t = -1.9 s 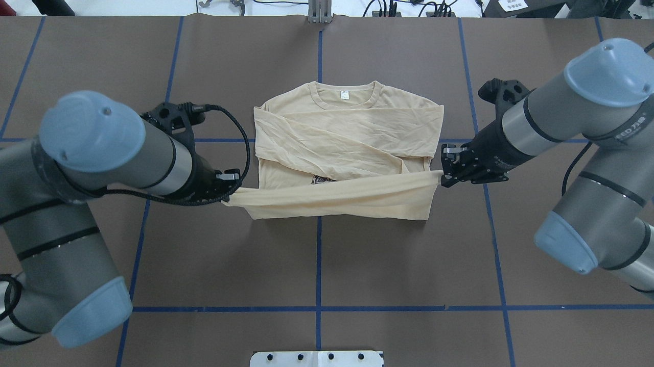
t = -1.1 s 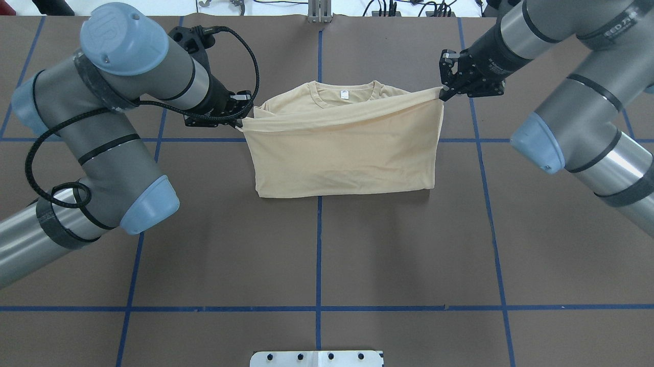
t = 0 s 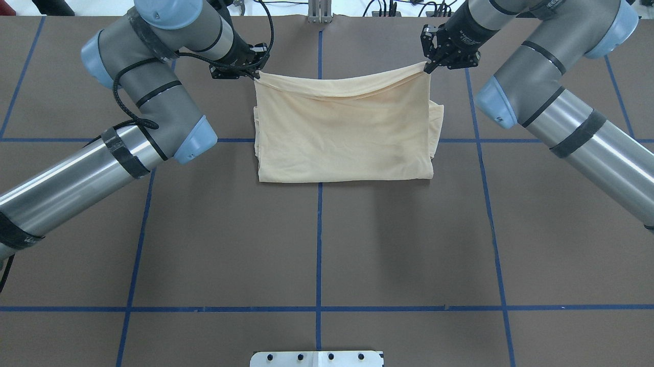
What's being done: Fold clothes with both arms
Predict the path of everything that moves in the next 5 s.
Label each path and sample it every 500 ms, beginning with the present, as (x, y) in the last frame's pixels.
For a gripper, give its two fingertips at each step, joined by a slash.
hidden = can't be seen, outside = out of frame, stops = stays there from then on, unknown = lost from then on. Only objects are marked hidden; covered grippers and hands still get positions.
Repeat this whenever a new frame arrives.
robot's left gripper: (255, 76)/(256, 75) (257, 81)/(258, 80) (265, 96)/(266, 95) (261, 100)/(262, 99) (255, 91)/(256, 91) (254, 86)/(255, 86) (252, 85)/(253, 84) (258, 80)/(259, 79) (256, 84)/(266, 80) (244, 86)/(275, 75) (247, 83)/(279, 71)
robot's right gripper: (426, 69)/(426, 70) (420, 75)/(421, 75) (416, 86)/(416, 86) (420, 90)/(421, 90) (427, 86)/(427, 86) (422, 79)/(423, 79) (421, 79)/(421, 79) (415, 83)/(415, 83) (415, 82)/(416, 83) (409, 82)/(432, 88) (416, 105)/(449, 113)

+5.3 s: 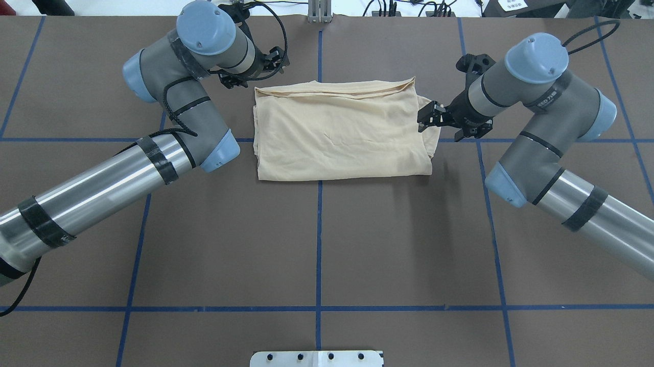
cream T-shirt: (345, 131) (345, 131) (345, 131) (346, 132) (352, 139) (372, 163) (392, 188) (407, 229) (413, 265) stops
robot's left gripper: (247, 83)/(280, 71) (246, 85)/(279, 72) (244, 86)/(277, 73) (245, 85)/(277, 73) (245, 85)/(277, 73) (246, 84)/(279, 72) (246, 85)/(279, 73) (243, 88)/(276, 75) (241, 92)/(275, 80) (247, 124)/(281, 112) (282, 200)/(317, 184)
robot's right gripper: (420, 129)/(453, 137) (412, 157)/(444, 164) (409, 164)/(438, 170) (413, 168)/(430, 171) (421, 173)/(423, 173) (444, 194)/(447, 195) (466, 248)/(469, 249) (452, 325)/(455, 326) (432, 326)/(457, 335) (411, 244)/(452, 262) (411, 167)/(450, 185)

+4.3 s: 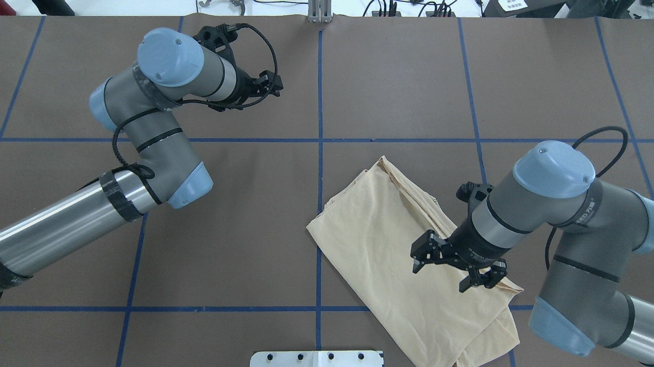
robot's left gripper: (243, 106)/(277, 94) (270, 176)/(304, 162) (295, 231)/(329, 215) (305, 233)/(338, 219) (306, 232)/(336, 218) (306, 231)/(335, 218) stops
robot's right gripper: (418, 274)/(456, 289) (407, 187)/(446, 206) (419, 146)/(458, 163) (419, 140)/(458, 157) stops

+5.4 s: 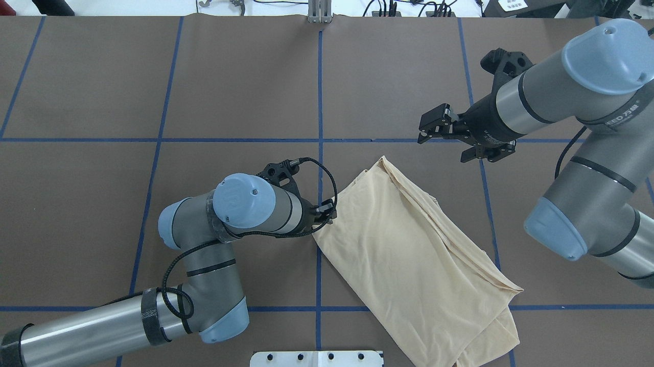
cream T-shirt: (414, 266) (414, 266) (406, 260) (398, 254) (390, 248) (368, 226) (348, 206) (341, 194) stops
robot's left gripper: (315, 226)/(328, 221) (320, 223)/(321, 223) (315, 212)/(315, 212) (308, 198)/(309, 198) (306, 176)/(306, 176) (294, 146)/(294, 146) (286, 121)/(286, 121) (288, 106)/(288, 106) (288, 98)/(289, 98) (274, 94)/(296, 86) (243, 114)/(277, 102)
robot's right gripper: (421, 140)/(460, 157) (421, 140)/(461, 157) (422, 141)/(461, 158) (422, 141)/(462, 158) (423, 141)/(462, 158) (423, 141)/(462, 158) (423, 141)/(462, 158) (424, 141)/(463, 158) (424, 141)/(463, 158) (414, 152)/(453, 168) (403, 166)/(443, 179)

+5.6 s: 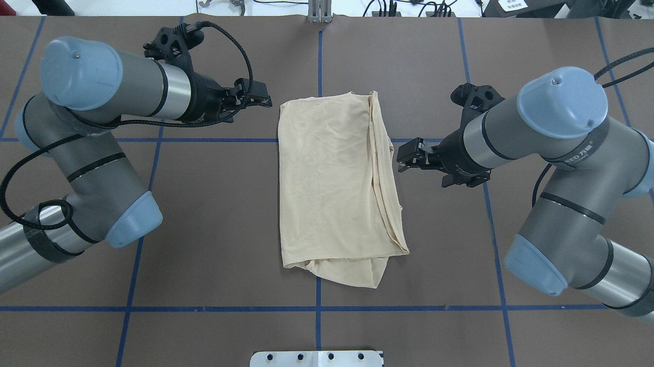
robot's left gripper: (233, 116)/(269, 102) (227, 128)/(261, 111) (240, 186)/(272, 164) (266, 236)/(296, 213) (274, 244)/(303, 222) (277, 257)/(307, 236) (280, 266)/(309, 247) (285, 265)/(309, 249) (300, 258)/(302, 257) (305, 257)/(306, 256) (306, 256)/(307, 255)
robot's right gripper: (401, 169)/(441, 182) (401, 174)/(441, 187) (396, 178)/(435, 190) (392, 179)/(432, 191) (391, 180)/(431, 192) (391, 180)/(430, 191) (391, 180)/(431, 192) (391, 180)/(431, 191) (392, 179)/(432, 191) (393, 180)/(433, 192) (393, 190)/(432, 201)

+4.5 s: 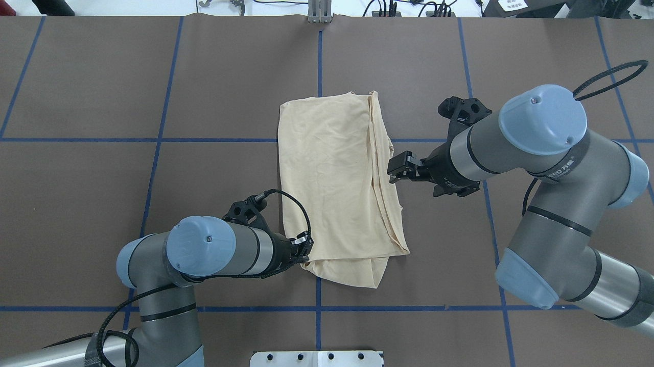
robot's right gripper: (393, 180)/(433, 192) (393, 189)/(433, 200) (388, 209)/(427, 218) (380, 228)/(419, 238) (375, 238)/(413, 248) (375, 244)/(412, 254) (378, 245)/(415, 256) (375, 242)/(411, 253) stops

